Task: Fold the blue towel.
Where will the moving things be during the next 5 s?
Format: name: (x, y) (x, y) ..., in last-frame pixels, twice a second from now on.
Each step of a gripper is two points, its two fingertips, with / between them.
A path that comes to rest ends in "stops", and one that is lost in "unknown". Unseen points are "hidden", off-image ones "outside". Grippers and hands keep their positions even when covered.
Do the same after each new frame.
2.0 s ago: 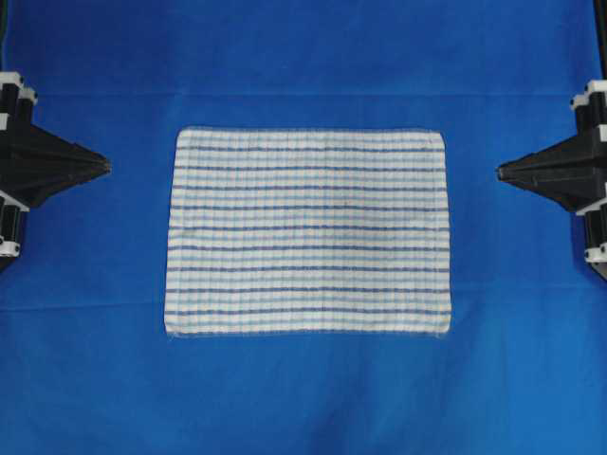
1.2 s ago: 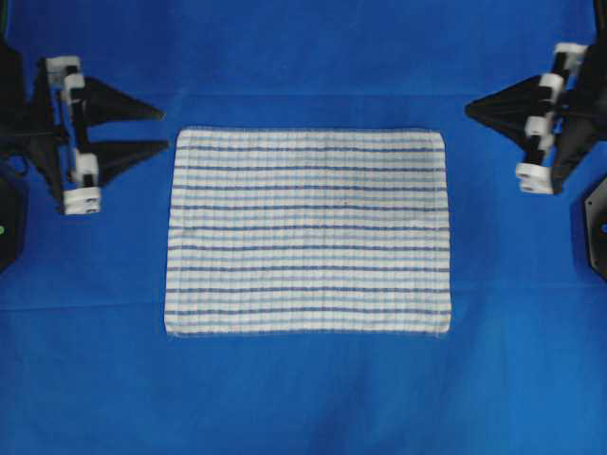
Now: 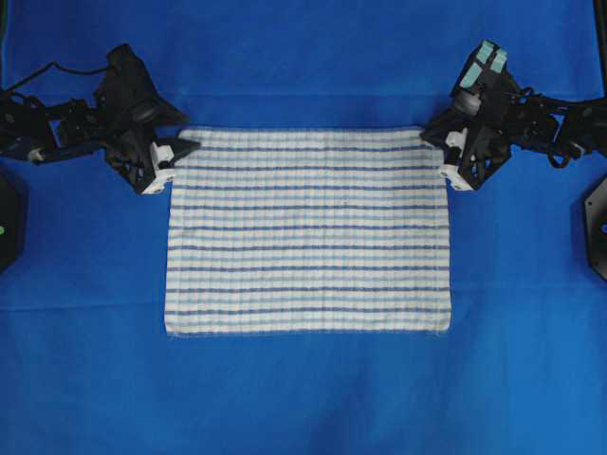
blue-striped white towel: (308, 231) (308, 229) (308, 230) (309, 255) (308, 274) stops
robot's left gripper: (188, 120)/(199, 145) (195, 130)/(197, 135) (201, 146)/(202, 151) (192, 205)/(192, 211) (177, 274)/(175, 280) (174, 290)/(173, 296) (181, 263)/(172, 312) (185, 223)/(184, 267) (188, 213)/(192, 253) (188, 226)/(189, 237) (189, 230)/(190, 234)
robot's right gripper: (424, 143)/(435, 122) (426, 139)/(434, 124) (428, 138)/(436, 122) (438, 209)/(442, 190) (449, 276)/(449, 256) (441, 302)/(441, 282) (438, 322)/(437, 264) (427, 259)/(435, 209) (432, 250)/(444, 204) (435, 241)/(439, 224) (432, 243)/(435, 227)

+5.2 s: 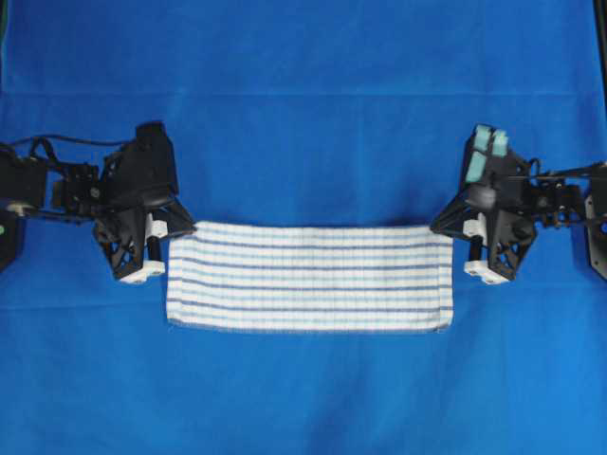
blue-striped white towel: (310, 278) (319, 241) (327, 201) (335, 173) (350, 177) (389, 188) (415, 197) (379, 208) (356, 210) (334, 212) (325, 212)
robot's left gripper: (196, 224)/(196, 229) (176, 214)/(176, 219) (187, 230)/(187, 235) (282, 280)/(282, 285) (358, 318)/(357, 323) (419, 319)/(418, 324) (449, 324)/(448, 330) (349, 329)/(348, 334) (325, 330)/(325, 335) (309, 305)/(302, 361) (268, 216)/(264, 273)
robot's right gripper: (434, 237)/(437, 220) (459, 205)/(462, 185) (449, 160)/(455, 141) (405, 72)/(415, 55) (337, 34)/(347, 16) (377, 35)/(387, 18) (413, 47)/(423, 30) (326, 62)/(334, 45) (316, 64)/(324, 48) (320, 71)/(343, 24) (391, 104)/(410, 49)

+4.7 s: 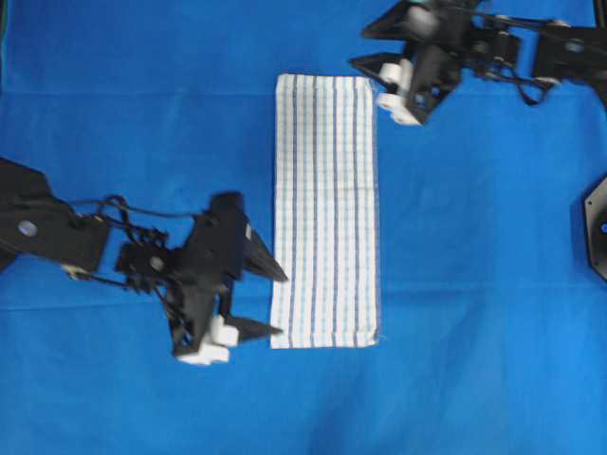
blue-striped white towel: (325, 212) (325, 212) (325, 212) (325, 212) (325, 212) (326, 209) (325, 204) (324, 188) (324, 195) (323, 233) (323, 250)
robot's left gripper: (291, 281)/(284, 339) (249, 181)/(247, 240) (232, 162)/(231, 221) (262, 79)/(281, 139) (278, 57)/(303, 104) (286, 62)/(302, 89) (298, 74)/(300, 79) (293, 52)/(295, 57) (299, 82)/(301, 87) (298, 190)/(299, 196) (293, 277)/(292, 284)
robot's right gripper: (344, 74)/(367, 24) (419, 136)/(432, 78) (426, 161)/(436, 103) (394, 104)/(417, 51) (360, 95)/(386, 53) (361, 91)/(382, 59) (364, 89)/(373, 75) (364, 65)/(374, 51) (372, 87)/(381, 72) (379, 196)/(384, 178) (378, 263)/(379, 244)

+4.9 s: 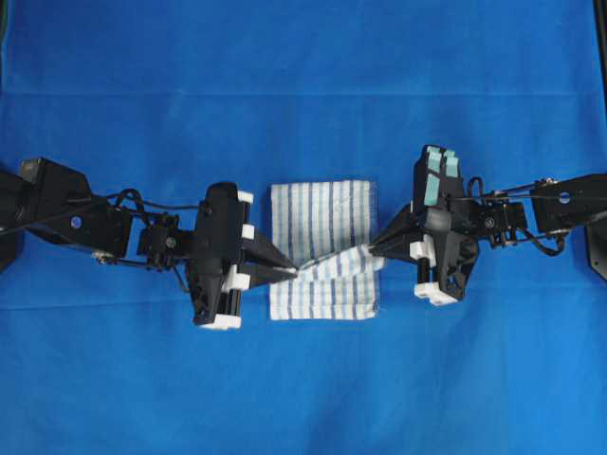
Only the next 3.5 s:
robot's left gripper: (295, 269)/(294, 275) (288, 282)/(287, 288) (285, 266)/(280, 306) (259, 248)/(251, 298) (180, 218)/(167, 273) (113, 191)/(102, 244) (101, 188)/(92, 240) (101, 188)/(92, 240)
robot's right gripper: (379, 256)/(381, 237) (373, 271)/(375, 251) (369, 291)/(372, 240) (388, 284)/(388, 228) (481, 250)/(475, 186) (518, 225)/(517, 167) (513, 218)/(515, 162) (513, 218)/(515, 162)

